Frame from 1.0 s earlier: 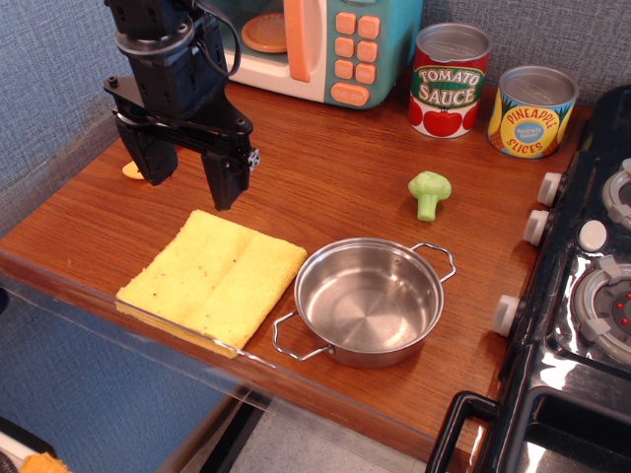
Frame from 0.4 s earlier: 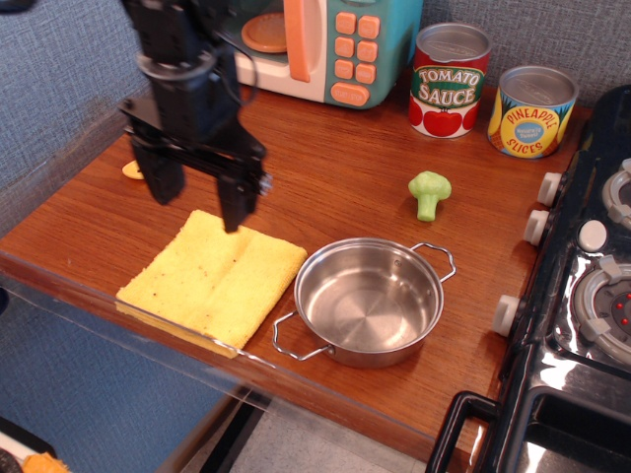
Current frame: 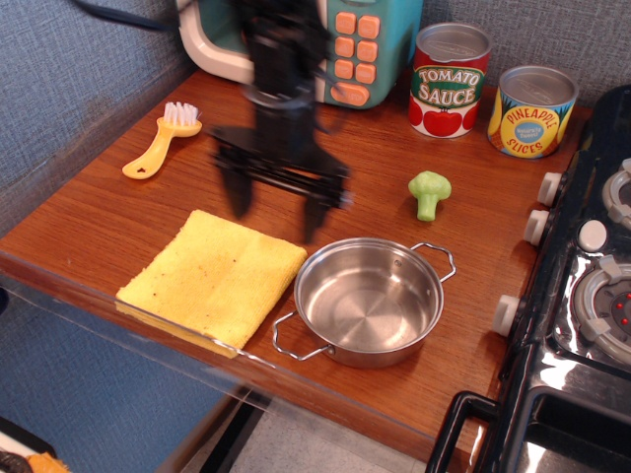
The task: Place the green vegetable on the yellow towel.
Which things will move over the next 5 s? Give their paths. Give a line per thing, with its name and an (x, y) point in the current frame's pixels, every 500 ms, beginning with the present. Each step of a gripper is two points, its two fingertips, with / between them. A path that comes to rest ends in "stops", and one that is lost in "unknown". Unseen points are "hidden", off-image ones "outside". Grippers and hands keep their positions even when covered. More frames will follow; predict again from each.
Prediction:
green toy broccoli: (429, 193) (429, 193) (429, 193) (423, 193) (418, 194) (390, 195) (273, 199) (204, 252) (203, 267) stops
black robot gripper: (241, 217)/(309, 241) (348, 201)/(420, 219) (379, 189)/(451, 206) (382, 196)/(445, 210) (385, 203)/(440, 214) (364, 210)/(413, 218) (246, 215)/(301, 226) (176, 267)/(231, 274) (167, 269)/(238, 279) (154, 223)/(228, 239) (147, 212)/(220, 235)

